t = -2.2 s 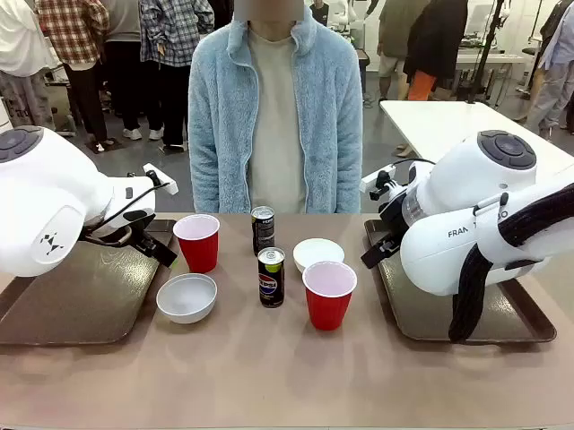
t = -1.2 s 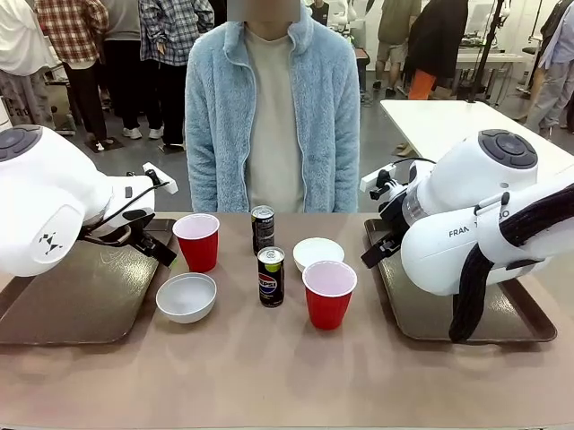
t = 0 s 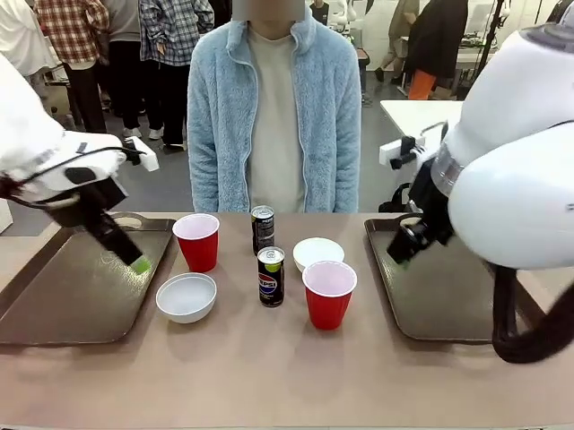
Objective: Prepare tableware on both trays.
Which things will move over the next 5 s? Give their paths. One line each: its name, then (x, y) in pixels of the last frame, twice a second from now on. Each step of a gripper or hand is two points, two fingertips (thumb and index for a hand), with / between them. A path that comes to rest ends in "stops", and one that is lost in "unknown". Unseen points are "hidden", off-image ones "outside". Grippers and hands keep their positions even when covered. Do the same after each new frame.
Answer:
black Pepsi can: (263, 231) (263, 231) (263, 231) (263, 231) (263, 231) (263, 231) (263, 231) (263, 231) (265, 206) (270, 163) (291, 149)
hand on the right: outside outside outside outside outside outside (310, 201)/(316, 210) (276, 212)/(276, 226) (262, 202)/(258, 218) (265, 163)/(260, 177) (285, 149)/(275, 162)
robot's left gripper: (146, 269)/(122, 244) (102, 287)/(80, 259) (109, 263)/(89, 252) (62, 222)/(44, 237) outside outside outside outside (48, 205)/(7, 204) (127, 244)/(87, 235) (171, 278)/(132, 269)
robot's right gripper: (438, 238)/(398, 260) (476, 286)/(426, 304) (476, 272)/(429, 274) (551, 248)/(525, 217) outside outside stops

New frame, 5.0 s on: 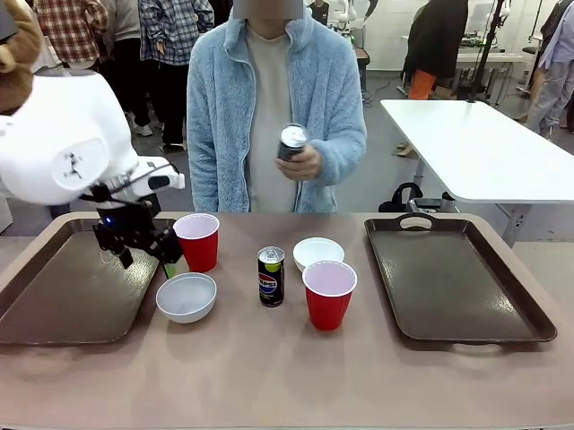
black Pepsi can: (291, 149) (438, 202) (450, 227) stops
red plastic cup: (197, 243) (197, 243) (197, 243) (197, 243) (197, 243) (197, 243) (197, 243) (197, 243) (175, 239) (137, 234) (100, 228)
white bowl: (187, 298) (187, 298) (187, 298) (187, 298) (189, 297) (192, 296) (164, 290) (103, 276) (69, 275) (51, 282) (34, 288)
hand on the left: outside outside outside outside outside outside outside (217, 218)/(170, 225) (196, 220)/(151, 225) (160, 224)/(119, 224) (125, 228)/(88, 224)
hand on the right: (285, 149)/(275, 162) (427, 202)/(448, 206) (434, 226)/(457, 228) (413, 197)/(422, 189) outside outside outside outside outside outside outside
robot's left gripper: (171, 278)/(132, 269) (177, 290)/(137, 280) (176, 297)/(139, 289) (182, 294)/(162, 290) (172, 299)/(171, 298) (172, 296)/(170, 296) (157, 277)/(155, 277) (94, 277)/(92, 277) (36, 273)/(33, 273) (38, 295)/(36, 294) (7, 292)/(5, 291)

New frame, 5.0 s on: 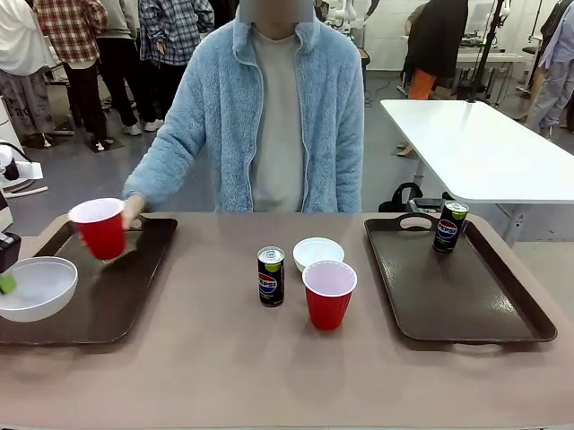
red plastic cup: (100, 228) (84, 242) stops
white bowl: (34, 288) (62, 279) (87, 279) (95, 288) stops
hand on the left: (125, 228)/(88, 224) (106, 221)/(84, 214) (101, 189)/(96, 182) outside outside outside outside outside outside outside outside
hand on the right: outside outside outside outside outside outside (337, 215)/(344, 222) (313, 202)/(317, 211) (278, 226)/(290, 245) (265, 249)/(277, 278) (267, 246)/(274, 276)
robot's left gripper: (7, 292)/(5, 291) (41, 279)/(39, 278) (70, 289)/(68, 289) (89, 296)/(54, 300) (84, 282)/(50, 285) (72, 266)/(27, 269) (64, 257)/(18, 258) (65, 260)/(19, 262) (66, 258)/(20, 261) (36, 213)/(5, 241) outside
robot's right gripper: outside outside outside outside outside outside outside outside outside outside/(544, 232) (496, 233)/(447, 215)

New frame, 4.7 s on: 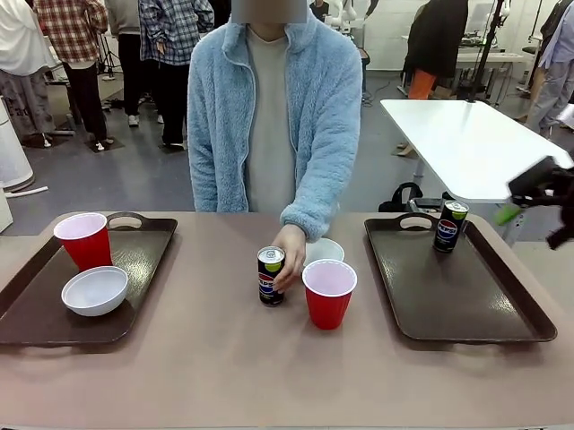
black Pepsi can: (271, 277) (269, 267) (269, 216) (274, 141) (271, 146) (219, 187) (157, 219) (138, 229) stops
hand on the right: (266, 250)/(274, 282) (268, 243)/(273, 272) (271, 199)/(267, 223) (282, 133)/(262, 150) (278, 140)/(260, 156) (225, 174)/(209, 190) (160, 202)/(145, 217) (174, 204)/(166, 215) (276, 199)/(275, 207) outside outside
robot's right gripper: (551, 245)/(502, 222) (474, 236)/(426, 219) (486, 231)/(438, 214) (439, 239)/(394, 234) (398, 243)/(358, 244) (424, 242)/(384, 242) (438, 252)/(397, 253) (431, 251)/(390, 253) (385, 240)/(346, 240) (372, 245)/(335, 246) (352, 260)/(323, 261)

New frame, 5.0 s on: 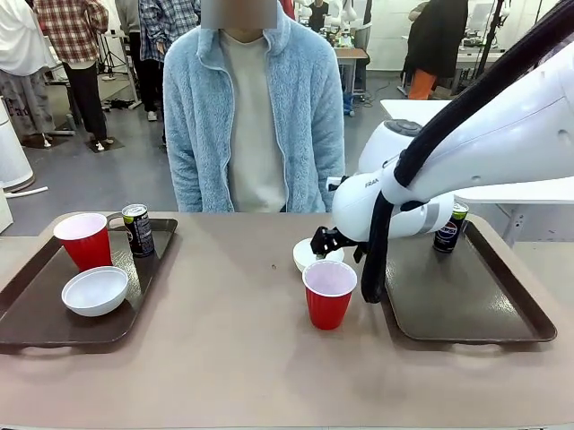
red plastic cup: (329, 295) (329, 295) (329, 295) (345, 311) (357, 356) (354, 357) (353, 357) (349, 338) (311, 212) (312, 173) (347, 193)
white bowl: (318, 257) (317, 257) (310, 254) (342, 243) (473, 234) (483, 262) (476, 283) (472, 296) stops
hand on the left: outside outside outside outside (213, 213)/(205, 219) (244, 206)/(240, 218) (315, 276)/(285, 310) (350, 301)/(313, 346) (288, 203)/(304, 241) (290, 180)/(327, 204) (323, 195)/(349, 208)
robot's right gripper: (352, 260)/(323, 261) (344, 265)/(326, 266) (333, 253)/(331, 253) (375, 242)/(371, 242) (503, 236)/(499, 236) (513, 265)/(509, 264) (500, 291)/(496, 290) (515, 297)/(479, 290) (524, 262)/(485, 256) (546, 257)/(498, 251) (541, 259)/(494, 254)

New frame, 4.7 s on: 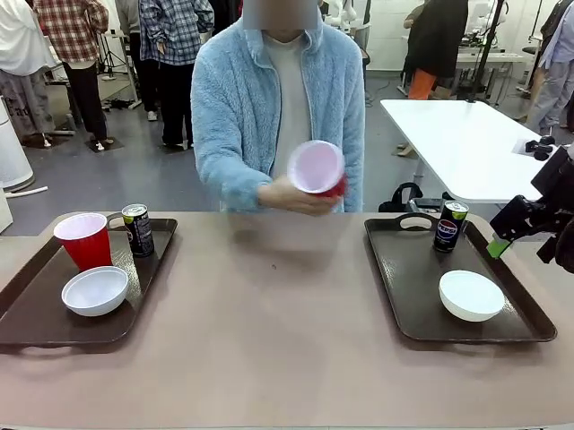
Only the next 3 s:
red plastic cup: (318, 171) (366, 207) (413, 243) stops
hand on the left: (300, 182)/(341, 199) (337, 203)/(355, 214) (374, 225)/(370, 229) (231, 197)/(226, 205) outside outside outside
robot's right gripper: (542, 259)/(495, 253) (541, 259)/(494, 253) (545, 245)/(504, 221) outside outside stops

